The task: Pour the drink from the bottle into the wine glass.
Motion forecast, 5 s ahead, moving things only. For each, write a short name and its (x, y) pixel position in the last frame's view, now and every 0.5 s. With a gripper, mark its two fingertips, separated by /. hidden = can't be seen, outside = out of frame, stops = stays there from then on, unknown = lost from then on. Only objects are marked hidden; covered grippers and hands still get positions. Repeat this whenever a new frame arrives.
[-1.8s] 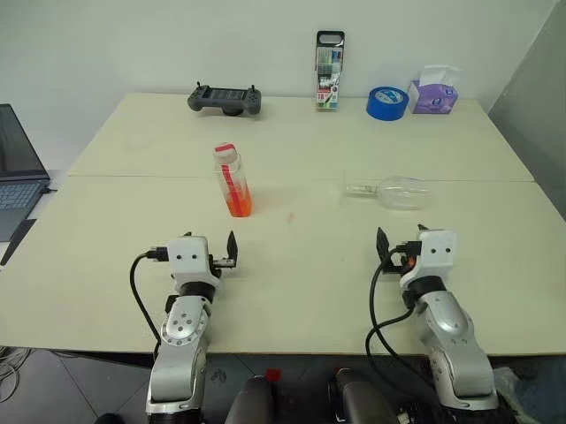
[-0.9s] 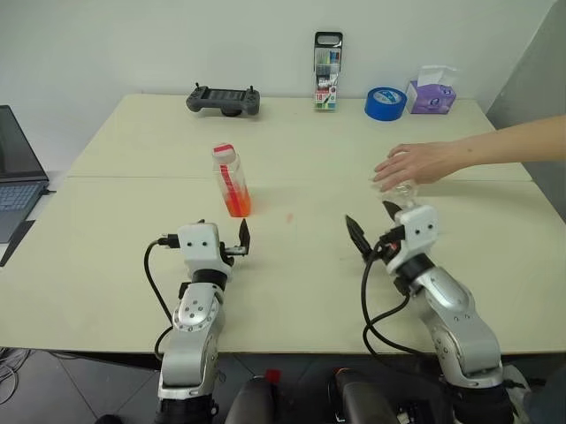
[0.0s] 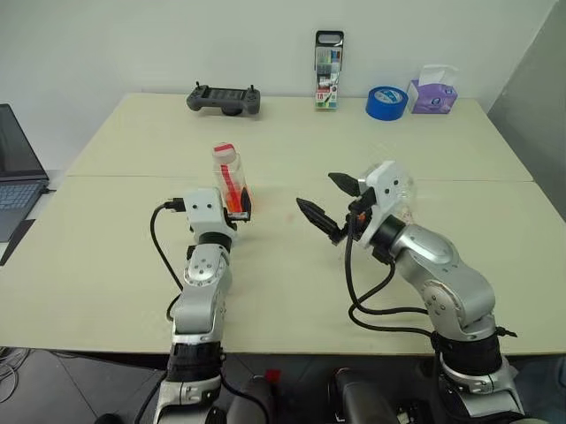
clear bottle with orange drink: (233, 181) (233, 181) (263, 188) (292, 195) (306, 200) (309, 204) (321, 208) (319, 205) (312, 204) (316, 207) (328, 209)
white bottle cap with red stripe: (225, 150) (225, 150) (259, 156) (294, 162) (310, 167) (313, 170) (325, 176) (321, 172) (313, 170) (318, 173) (331, 178)
left gripper: (205, 190)/(245, 186) (212, 165)/(250, 163) (245, 173)/(279, 178) (277, 181)/(308, 192) (292, 186)/(323, 201) (295, 188)/(325, 203) (307, 189)/(340, 206) (305, 188)/(337, 204) (298, 188)/(328, 204) (303, 189)/(333, 206) (314, 190)/(348, 208)
right gripper: (296, 198)/(328, 174) (290, 207)/(320, 181) (282, 185)/(316, 161) (273, 163)/(313, 141) (280, 161)/(317, 143) (290, 173)/(317, 157) (307, 187)/(319, 166) (305, 182)/(327, 156) (297, 176)/(332, 152) (302, 183)/(332, 160) (315, 191)/(329, 167)

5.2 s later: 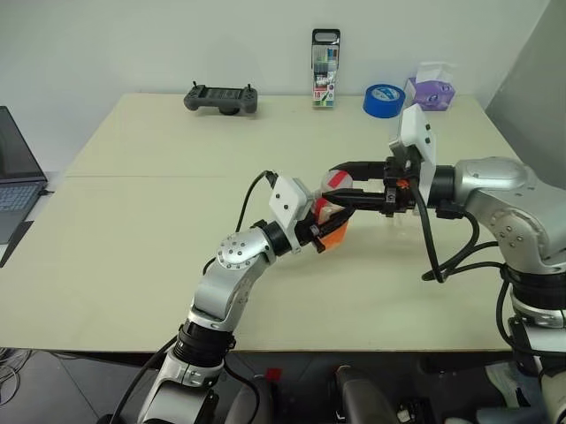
clear bottle with orange drink: (333, 210) (325, 206) (322, 207) (320, 207) (328, 203) (326, 208) stops
white bottle cap with red stripe: (337, 180) (326, 174) (323, 173) (322, 174) (328, 169) stops
left gripper: (319, 191)/(356, 208) (310, 188)/(343, 206) (307, 188)/(339, 206) (305, 188)/(337, 206) (311, 184)/(343, 202) stops
right gripper: (321, 194)/(328, 170) (309, 186)/(324, 163) (303, 179)/(326, 163) (300, 175)/(328, 162) (304, 177)/(321, 159) (310, 189)/(315, 166) (298, 175)/(322, 140) (300, 174)/(334, 146) (306, 180)/(340, 153) (295, 174)/(330, 150) (297, 168)/(330, 156)

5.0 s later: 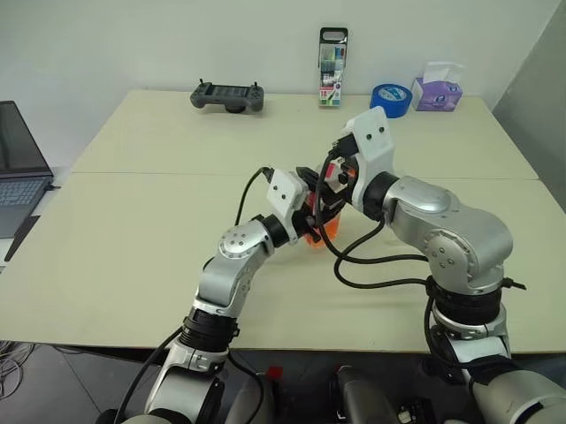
left gripper: (311, 185)/(345, 201) (315, 186)/(348, 204) (311, 185)/(344, 202) (315, 185)/(348, 202) (320, 177)/(356, 193) (312, 181)/(347, 196) (311, 182)/(345, 198) (310, 184)/(343, 201) (311, 185)/(344, 201) (309, 185)/(341, 202) (306, 186)/(337, 203)
right gripper: (296, 168)/(329, 156) (309, 177)/(345, 155) (310, 173)/(346, 156) (311, 174)/(333, 161) (318, 175)/(326, 155) (321, 174)/(340, 141) (306, 163)/(340, 138) (295, 165)/(334, 145) (301, 167)/(334, 152) (305, 171)/(339, 157) (310, 177)/(343, 163)

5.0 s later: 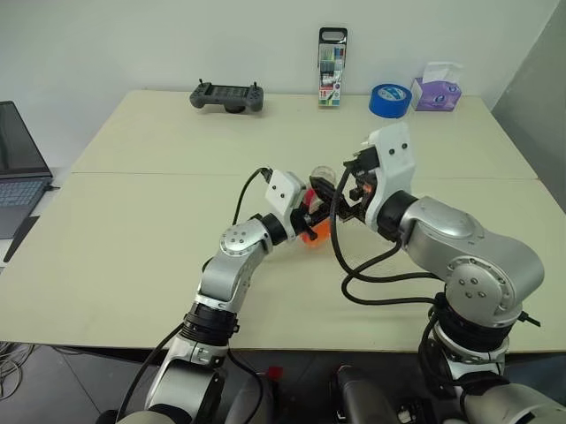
clear bottle with orange drink: (318, 208) (217, 178) (198, 178) stops
clear wine glass: hidden hidden (395, 203) (395, 203) (395, 203) (395, 203) (395, 203) (397, 202) (390, 144) (300, 125) (288, 160)
left gripper: (306, 186)/(337, 203) (193, 159)/(226, 158) (174, 161)/(209, 159) (172, 181)/(217, 181) (175, 214)/(218, 214) (270, 221)/(304, 239) (312, 220)/(342, 246) (310, 218)/(341, 243) (294, 209)/(325, 231) (264, 204)/(297, 221) (254, 207)/(288, 222)
right gripper: (310, 177)/(343, 163) (305, 209)/(333, 191) (265, 216)/(292, 195) (272, 219)/(299, 197) (302, 212)/(328, 190) (379, 190)/(405, 176) (394, 206)/(408, 188) (390, 211)/(400, 200) (391, 168)/(400, 158) (295, 167)/(306, 158) (279, 194)/(294, 185)

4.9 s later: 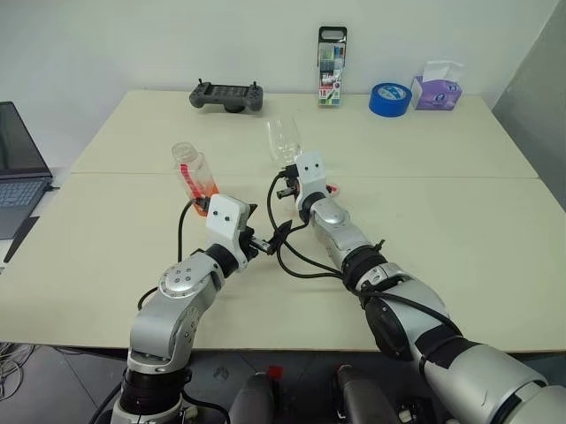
clear bottle with orange drink: (197, 181) (197, 181) (192, 184) (187, 188) (187, 187) (192, 185) (194, 183) (196, 182) (196, 181) (196, 181) (220, 139)
clear wine glass: (287, 159) (290, 163) (289, 171) (287, 180) (289, 185) (291, 184) (293, 182) (295, 181) stops
left gripper: (257, 205)/(292, 220) (242, 213)/(275, 229) (242, 211)/(275, 227) (242, 210)/(276, 224) (233, 210)/(269, 222) (208, 214)/(248, 221) (185, 208)/(228, 210) (169, 187)/(212, 187) (169, 170)/(211, 169) (174, 165)/(210, 163) (207, 123)/(239, 128)
right gripper: (279, 193)/(294, 184) (280, 201)/(296, 192) (281, 207)/(296, 196) (282, 212)/(296, 201) (287, 224)/(307, 209) (302, 237)/(325, 216) (325, 218)/(347, 187) (330, 192)/(349, 151) (333, 180)/(352, 134) (336, 177)/(356, 130) (325, 179)/(355, 139)

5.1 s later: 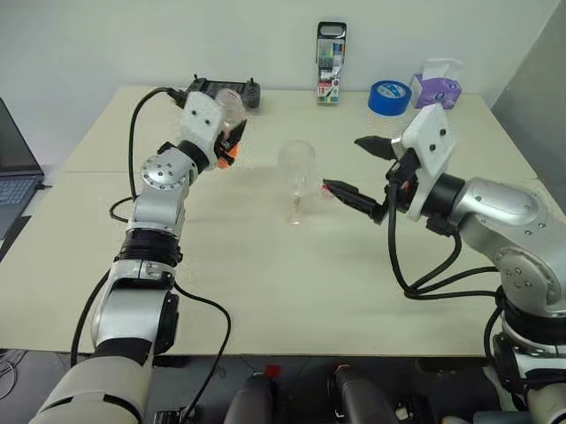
clear bottle with orange drink: (226, 129) (250, 126) (255, 126) (259, 124) (258, 118) (255, 112) (254, 110) (253, 108) (252, 106) (252, 102) (252, 98)
left gripper: (215, 113)/(246, 119) (241, 105)/(260, 132) (276, 103)/(270, 136) (282, 107)/(274, 137) (282, 102)/(274, 133) (280, 98)/(272, 128) (279, 96)/(271, 126) (278, 94)/(269, 124) (277, 93)/(268, 122) (278, 88)/(269, 118) (279, 83)/(270, 114)
right gripper: (323, 180)/(355, 141) (325, 208)/(355, 177) (328, 207)/(359, 178) (328, 206)/(360, 177) (329, 207)/(360, 178) (326, 208)/(357, 178) (326, 209)/(356, 179) (327, 210)/(356, 181) (327, 211)/(357, 181) (328, 208)/(358, 178) (328, 206)/(358, 176)

